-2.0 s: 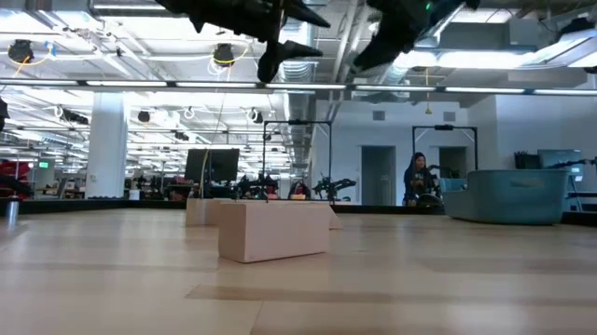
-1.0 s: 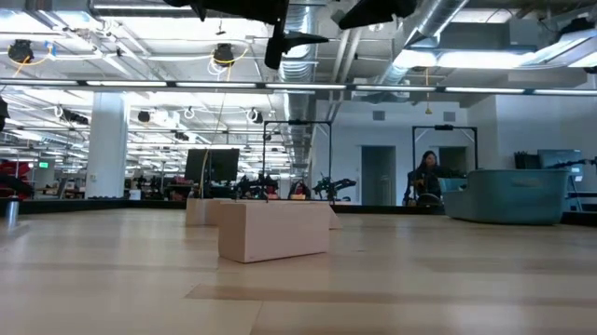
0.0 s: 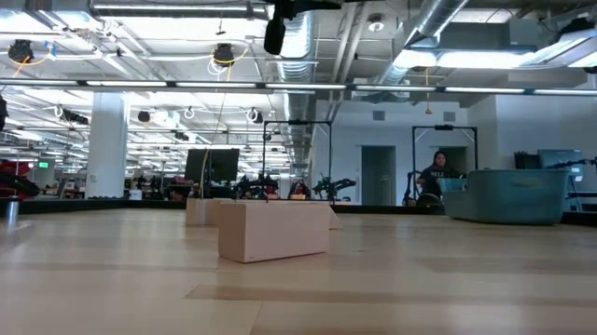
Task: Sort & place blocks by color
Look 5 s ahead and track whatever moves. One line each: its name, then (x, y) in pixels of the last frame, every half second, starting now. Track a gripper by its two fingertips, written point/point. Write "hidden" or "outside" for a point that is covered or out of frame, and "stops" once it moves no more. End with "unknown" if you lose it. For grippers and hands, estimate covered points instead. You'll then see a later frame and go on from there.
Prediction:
robot's left gripper: (340, 1)/outside (224, 66)/(227, 62) (73, 36)/(70, 27) outside outside outside outside outside outside outside outside
robot's right gripper: outside (296, 30)/(306, 49) (212, 105)/(230, 116) (210, 156)/(231, 164) (212, 190)/(235, 196) (209, 187)/(231, 193) (201, 191)/(219, 198) (210, 195)/(228, 202) (230, 171)/(251, 173) (241, 197)/(266, 198) (241, 199)/(268, 203)

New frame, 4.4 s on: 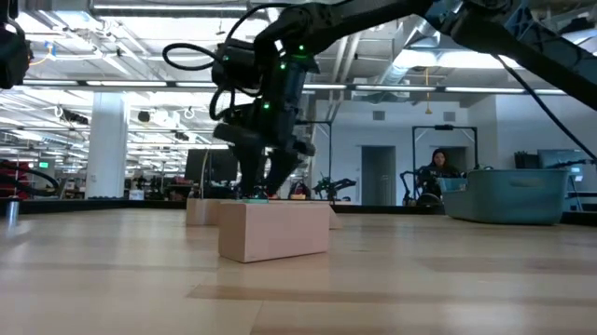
teal block: (255, 210) (251, 203) (248, 196) (244, 189) hidden hidden hidden hidden (144, 35) hidden hidden
robot's left gripper: outside outside outside outside (132, 20)/outside outside outside outside (159, 34)/(157, 26) outside outside
robot's right gripper: (245, 195)/(269, 195) (242, 197)/(269, 201) (244, 207)/(269, 210) (239, 187)/(250, 191) (182, 6)/(190, 26) outside outside outside (215, 61)/(230, 83) (235, 129)/(246, 141) (239, 144)/(244, 155)

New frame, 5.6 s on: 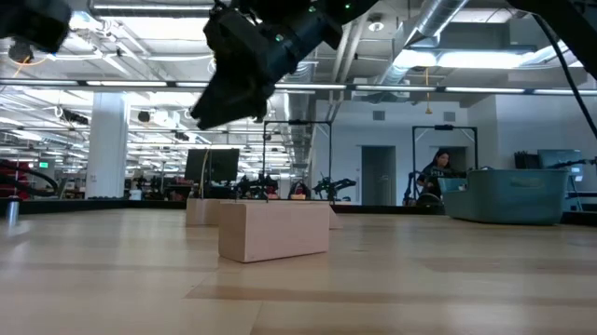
pale pink block: (211, 212) (211, 212) (212, 212) (224, 199) (278, 137) (354, 93) (429, 50) (489, 23) (520, 39) (564, 74) hidden
robot's left gripper: outside (109, 100)/(120, 79) (147, 114)/(148, 99) (156, 120)/(156, 109) (165, 116)/(166, 104) (207, 75)/(216, 56) (237, 37)/(244, 14) outside outside outside outside
robot's right gripper: (195, 115)/(202, 127) (212, 130)/(221, 143) (211, 189)/(222, 194) (221, 219)/(230, 220) (288, 141)/(292, 141) (379, 96)/(383, 99) (434, 48)/(437, 52) (486, 34)/(486, 39) (505, 44)/(506, 52) outside outside

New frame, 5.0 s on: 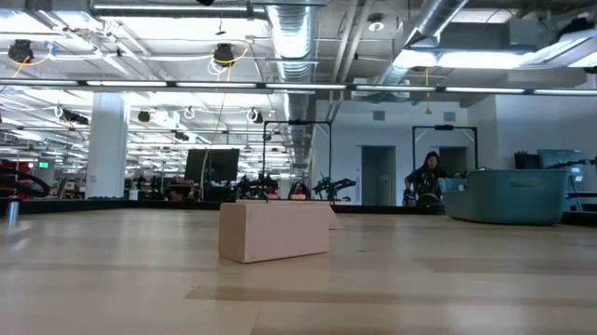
pale pink block: (315, 216) (315, 216) (315, 216) (314, 216) (313, 216) (315, 190) (318, 158) (473, 76) hidden hidden hidden
robot's left gripper: outside (256, 2)/outside outside outside outside outside outside outside outside outside outside
robot's right gripper: outside outside (548, 77)/(590, 98) (320, 129)/(344, 142) (300, 211)/(329, 216) (305, 220)/(323, 222) (315, 181)/(318, 182) (458, 73)/(458, 75) outside outside outside

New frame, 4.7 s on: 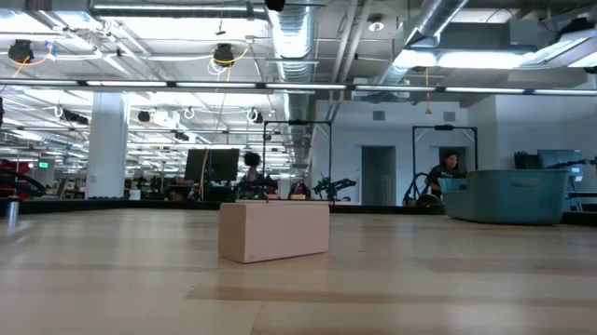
pale pink rectangular block: (273, 232) (273, 232) (273, 232) (273, 232) (274, 232) (275, 232) (276, 232) (271, 224) (346, 166) hidden hidden
robot's left gripper: outside outside outside outside outside (278, 11)/outside (258, 24)/outside (251, 39)/(256, 18) (256, 13)/outside (242, 19)/(249, 7) outside
robot's right gripper: outside outside outside outside (533, 37)/(523, 79) (389, 99)/(362, 125) (274, 163)/(258, 165) (299, 240)/(277, 236) (363, 193)/(351, 197) outside/(595, 73) outside

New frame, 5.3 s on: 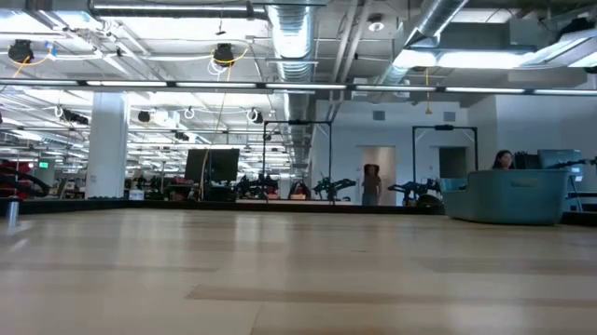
robot's left gripper: outside outside outside outside (264, 4)/(264, 3) outside outside (210, 23)/(210, 23) (194, 16)/(194, 16) (154, 39)/(154, 39) (153, 76)/(153, 76)
robot's right gripper: outside outside outside/(472, 10) outside outside outside outside (489, 7)/(489, 7) (487, 25)/(486, 25) (487, 45)/(486, 45) (471, 78)/(470, 79)

